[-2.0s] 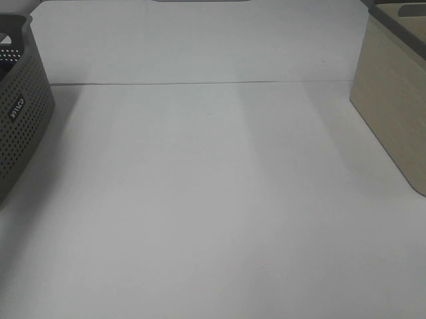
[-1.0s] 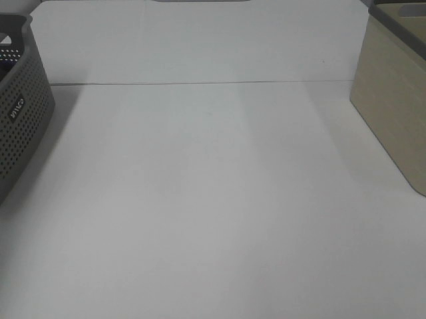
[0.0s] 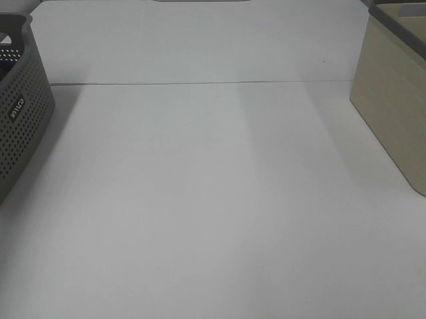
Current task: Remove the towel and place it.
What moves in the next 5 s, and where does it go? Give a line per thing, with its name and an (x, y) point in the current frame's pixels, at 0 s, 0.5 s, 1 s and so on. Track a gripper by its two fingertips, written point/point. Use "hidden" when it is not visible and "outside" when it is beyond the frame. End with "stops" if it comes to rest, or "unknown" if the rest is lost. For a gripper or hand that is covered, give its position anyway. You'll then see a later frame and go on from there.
dark grey towel: (2, 74) (3, 68) (4, 63) (4, 62) (49, 68) (111, 70) (133, 70) (146, 70) (150, 73) (156, 75) (188, 59)
right gripper: outside outside outside outside (368, 178)/(412, 138) (296, 121)/(322, 95) (243, 121)/(267, 97) (199, 136)/(224, 111) (191, 139)/(206, 123) (212, 129)/(214, 122) (237, 116)/(235, 108)

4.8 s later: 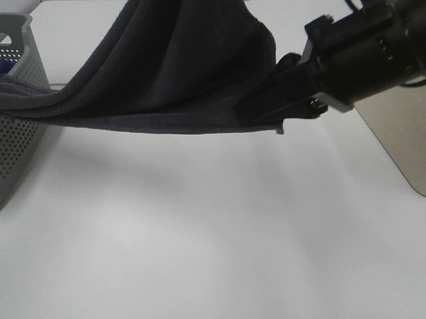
dark grey towel: (166, 74) (222, 54) (272, 99) (254, 85) (249, 69) (189, 68) (181, 69) (202, 70) (210, 61) (212, 52) (209, 51)

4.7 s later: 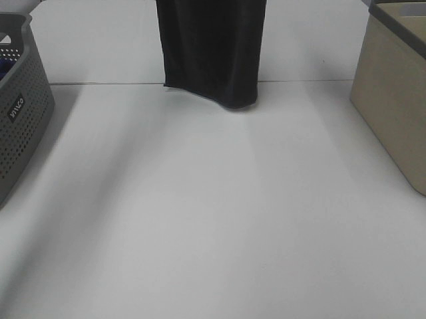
dark grey towel: (212, 49) (208, 52) (205, 54) (198, 54) (199, 55) (192, 54) (190, 60) (188, 66) (194, 82) (203, 108) (203, 181)
left gripper: outside outside outside outside outside outside outside outside outside (30, 98)/(37, 88) (25, 194)/(35, 183)

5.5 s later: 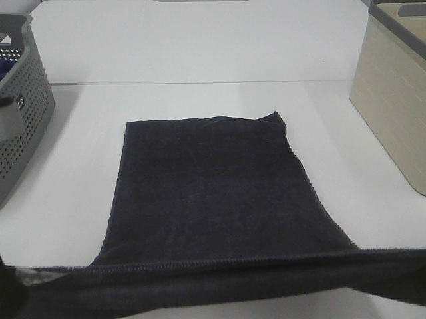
dark grey towel: (214, 218) (210, 231) stops
left gripper: (16, 312)/(25, 302) outside outside outside outside outside outside (117, 277)/(168, 306) (98, 147)/(142, 148) (94, 131)/(135, 126) (103, 131)/(141, 128)
right gripper: outside outside outside outside outside outside outside outside (310, 126)/(351, 140) (285, 85)/(319, 95) (276, 104)/(310, 111)

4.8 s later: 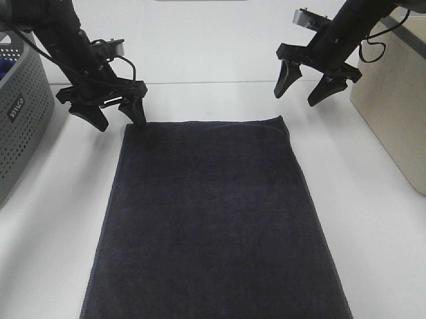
dark grey towel: (212, 230) (212, 230) (212, 230) (212, 230) (212, 230) (211, 229) (209, 220) (209, 208) (210, 203) stops
left gripper: (103, 130)/(142, 126) (102, 133)/(138, 129) (104, 134)/(140, 131) (113, 135)/(147, 130) (137, 132)/(165, 129) (143, 128)/(156, 126) (147, 106)/(152, 104) (148, 76)/(152, 74) (146, 66)/(152, 64) (146, 59)/(151, 57) (145, 69)/(150, 67)
right gripper: (277, 96)/(311, 105) (276, 114)/(309, 120) (273, 122)/(304, 128) (266, 121)/(296, 128) (249, 127)/(273, 130) (262, 127)/(272, 128) (267, 107)/(271, 108) (263, 77)/(267, 79) (259, 64)/(263, 65) (257, 54)/(261, 56) (256, 54)/(260, 56)

